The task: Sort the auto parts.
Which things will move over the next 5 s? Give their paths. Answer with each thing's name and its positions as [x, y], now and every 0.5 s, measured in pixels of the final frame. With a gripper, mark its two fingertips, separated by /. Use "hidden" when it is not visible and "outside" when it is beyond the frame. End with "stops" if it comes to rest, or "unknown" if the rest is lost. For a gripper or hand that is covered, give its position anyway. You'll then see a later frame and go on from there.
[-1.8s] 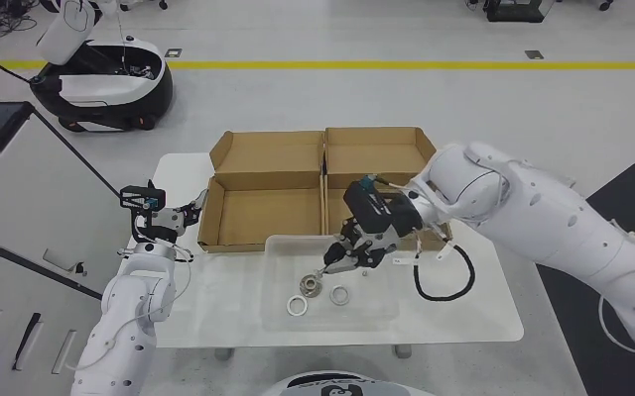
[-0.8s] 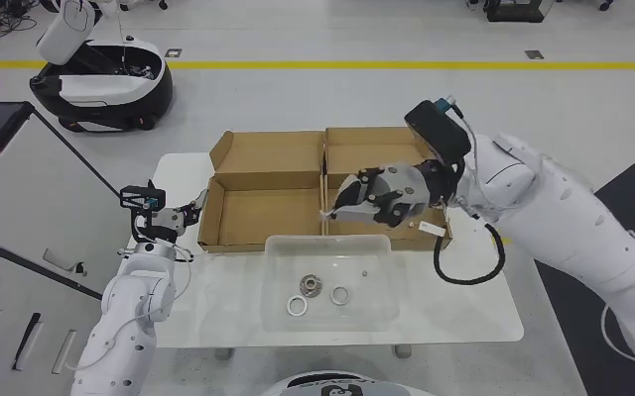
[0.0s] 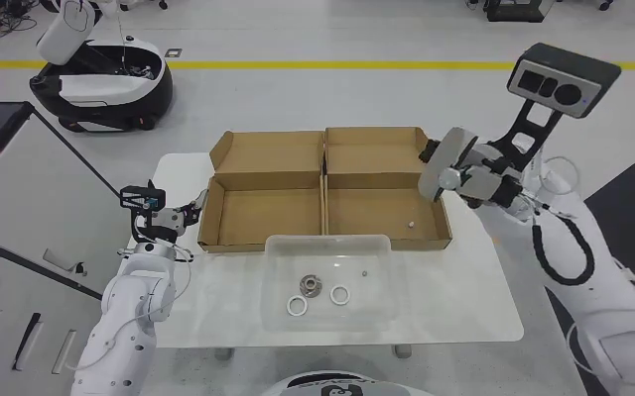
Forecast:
silver hex bolt: [450, 178] [483, 164] [494, 157] [496, 152] [488, 143] [459, 153] [456, 154] [457, 148] [457, 143] [419, 137] [383, 142]
robot's right gripper: [436, 172]/[435, 171] [442, 167]/[440, 166] [496, 150]/[494, 149] [446, 159]/[445, 159] [495, 131]/[493, 130] [419, 161]/[417, 160] [488, 146]/[486, 145] [488, 146]/[486, 145] [458, 137]/[457, 137] [417, 148]/[417, 148] [383, 135]/[383, 134]

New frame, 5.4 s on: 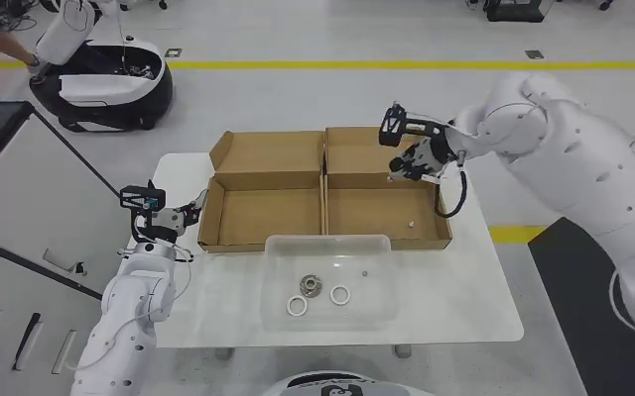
silver hex bolt: [390, 178] [409, 202] [408, 206] [405, 208] [402, 211] [400, 212] [394, 213] [392, 214] [392, 214] [393, 212] hidden
robot's right gripper: [394, 174]/[394, 173] [412, 196]/[412, 196] [411, 200]/[411, 199] [406, 202]/[406, 202] [405, 205]/[405, 204] [400, 205]/[400, 204] [396, 209]/[396, 209] [394, 211]/[395, 210] [390, 214]/[400, 192] [381, 211]/[392, 166] [378, 240]/[376, 198]

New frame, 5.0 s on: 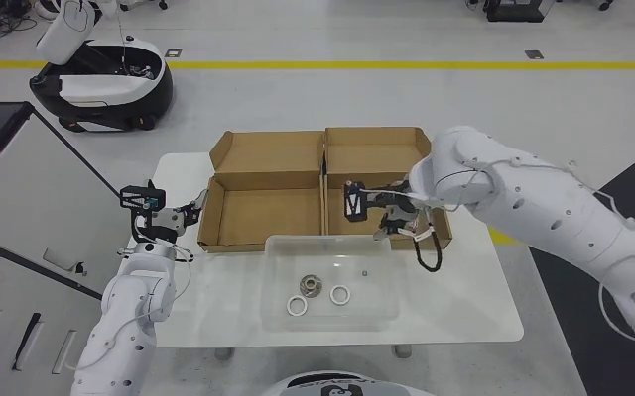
robot's right gripper: [378, 240]/[376, 198] [373, 272]/[365, 234] [359, 272]/[353, 240] [361, 274]/[358, 239] [366, 281]/[362, 248] [368, 284]/[364, 251] [365, 286]/[361, 253] [363, 286]/[359, 250] [361, 284]/[359, 252] [364, 282]/[362, 252] [366, 281]/[365, 258]

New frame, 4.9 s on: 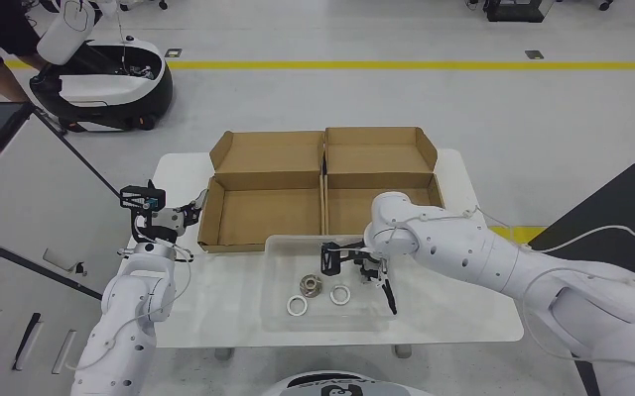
silver socket-head screw: [364, 273] [363, 273] [362, 270] [360, 257] [360, 240] [359, 233] [363, 205] [367, 165] [385, 142] [412, 129] [418, 123]
robot's right gripper: [366, 282]/[365, 257] [365, 273]/[364, 267] [363, 266]/[363, 266] [357, 256]/[357, 255] [363, 225]/[363, 224] [360, 227]/[360, 226] [360, 206]/[360, 206] [356, 150]/[355, 149] [365, 143]/[364, 143] [365, 143]/[364, 143] [448, 106]/[446, 106]

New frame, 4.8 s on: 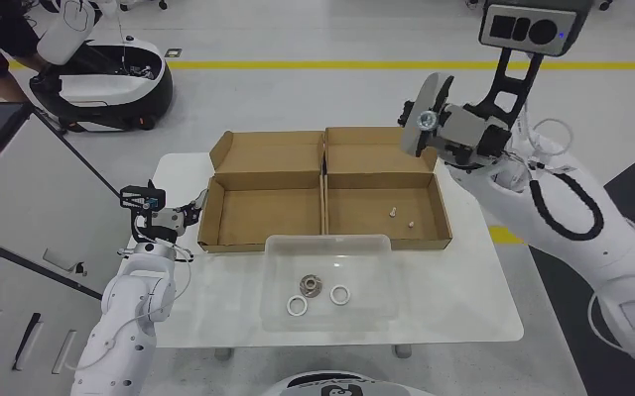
silver socket-head screw: [428, 121] [405, 127] [382, 135] [464, 85] [445, 86] [389, 123] [410, 114] [430, 105] [402, 128] [387, 134] [380, 157]
robot's right gripper: [415, 117]/[413, 117] [465, 95]/[463, 94] [363, 136]/[362, 135] [447, 85]/[445, 85] [449, 75]/[447, 75] [386, 114]/[385, 113] [422, 103]/[420, 103] [422, 103]/[420, 103] [391, 122]/[391, 122] [389, 138]/[389, 137] [381, 153]/[381, 153]

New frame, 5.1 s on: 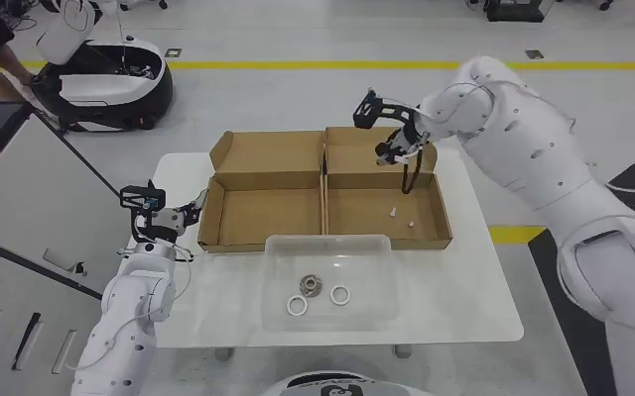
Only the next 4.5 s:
silver socket-head screw: [379, 162] [376, 187] [374, 204] [375, 211] [375, 214] [374, 218] [377, 221] [384, 225] [384, 225] hidden
robot's right gripper: [381, 160]/[382, 159] [375, 190]/[376, 190] [379, 205]/[379, 205] [381, 207]/[381, 206] [379, 212]/[379, 211] [379, 215]/[380, 213] [371, 220]/[386, 198] [360, 196]/[385, 156] [347, 220]/[364, 168] [343, 268]/[351, 207]

